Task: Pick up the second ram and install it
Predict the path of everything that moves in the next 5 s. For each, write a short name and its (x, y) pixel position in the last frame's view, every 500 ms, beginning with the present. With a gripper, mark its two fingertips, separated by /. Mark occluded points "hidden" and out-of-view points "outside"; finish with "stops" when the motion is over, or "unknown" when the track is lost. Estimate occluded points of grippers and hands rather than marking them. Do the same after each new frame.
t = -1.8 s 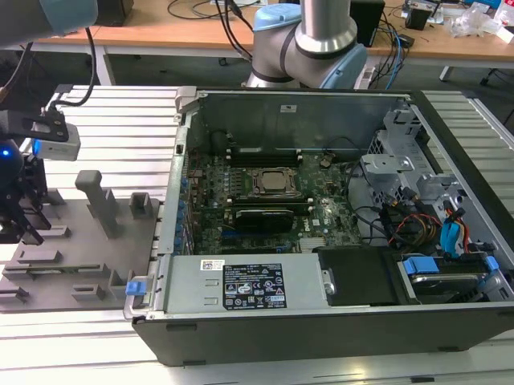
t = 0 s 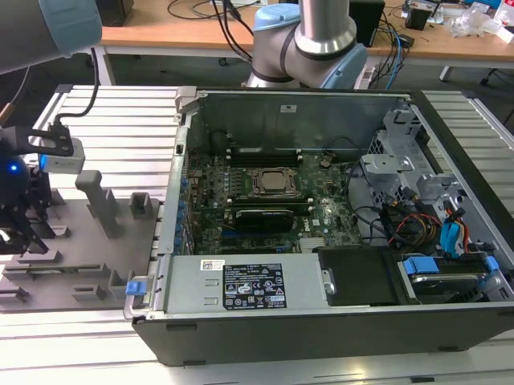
black robot gripper: (32, 257)/(41, 249) (33, 259)/(42, 251) (34, 260)/(43, 253) (35, 262)/(43, 254) (37, 264)/(45, 256) (38, 266)/(46, 258) (40, 268)/(47, 260) (41, 269)/(48, 261) (42, 270)/(49, 262) stops

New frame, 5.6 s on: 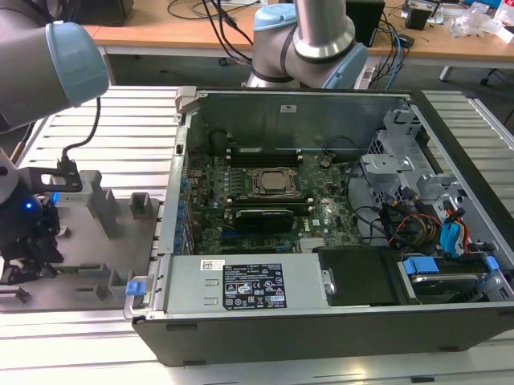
green RAM stick: (54, 269) (54, 269) (54, 270) (53, 270) (53, 270) (53, 270) (53, 270) (51, 269) (49, 267) (47, 265) (44, 262)
black robot gripper: (47, 275)/(54, 266) (49, 276)/(55, 267) (51, 276)/(56, 267) (51, 274)/(55, 268) (52, 273)/(54, 268) (52, 272)/(54, 269) (52, 272)/(53, 268) (50, 270)/(52, 267) (48, 268)/(50, 265) (46, 266)/(48, 262) (43, 263)/(45, 260)

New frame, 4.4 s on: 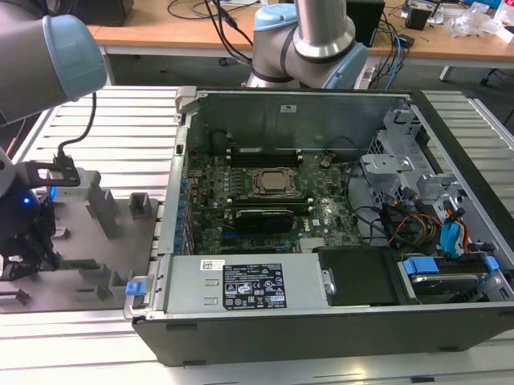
green RAM stick: (47, 265) (45, 263) (42, 260) (41, 257) (39, 255) (37, 252) (35, 249) (32, 247) (30, 243) (27, 239) (23, 235)
black robot gripper: (47, 266)/(48, 263) (44, 263)/(45, 260) (42, 261)/(43, 258) (40, 258)/(42, 255) (38, 255)/(39, 252) (36, 253)/(37, 250) (34, 250)/(35, 247) (31, 247)/(33, 244) (29, 244)/(30, 241) (26, 240)/(27, 237) (23, 236)/(24, 233)

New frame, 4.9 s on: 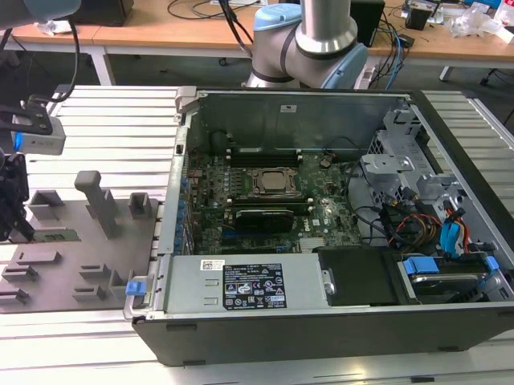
green RAM stick: (24, 236) (21, 232) (17, 228) (13, 223) (9, 217) (5, 213) (3, 209) (1, 206) (0, 202) (0, 198) (0, 192)
black robot gripper: (23, 237)/(25, 233) (20, 233)/(21, 230) (16, 229)/(18, 226) (12, 224)/(14, 221) (8, 218)/(10, 215) (5, 214)/(6, 210) (2, 210)/(3, 207) (0, 207)/(1, 203) (0, 203)/(0, 200) (0, 201)/(0, 197) outside

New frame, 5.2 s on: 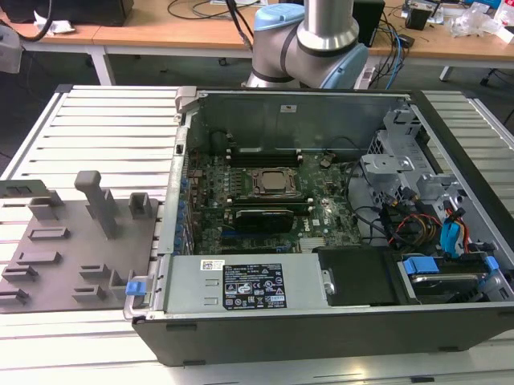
green RAM stick: (0, 189) (0, 180) (0, 169) (1, 158) (3, 150) (10, 146) (24, 146) (39, 146) (49, 146) (63, 146) (81, 146)
black robot gripper: outside outside outside (0, 158)/(2, 155) (2, 150)/(4, 147) (9, 146)/(11, 143) (23, 146)/(26, 143) (38, 146)/(40, 143) (48, 146)/(51, 143) (63, 146)/(65, 143) (81, 146)/(83, 143)

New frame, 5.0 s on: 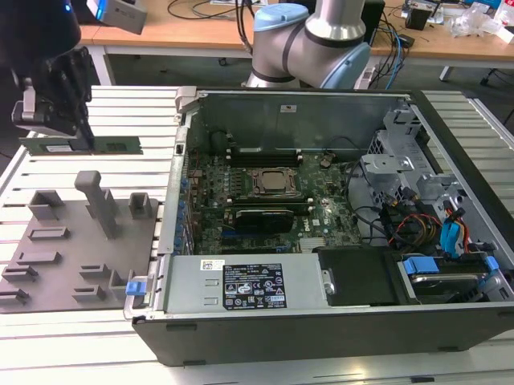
green RAM stick: (81, 146) (100, 146) (116, 146) (132, 146) (146, 146) (169, 146) (190, 146) (204, 145) (217, 142) (231, 140) (248, 140)
black robot gripper: (81, 146)/(83, 143) (100, 146)/(102, 143) (116, 146)/(118, 143) (131, 146)/(133, 143) (145, 146)/(147, 143) (169, 146)/(170, 143) (190, 146)/(191, 142) (204, 145)/(205, 141) (219, 142)/(219, 139) (233, 140)/(233, 137) (251, 140)/(251, 136)

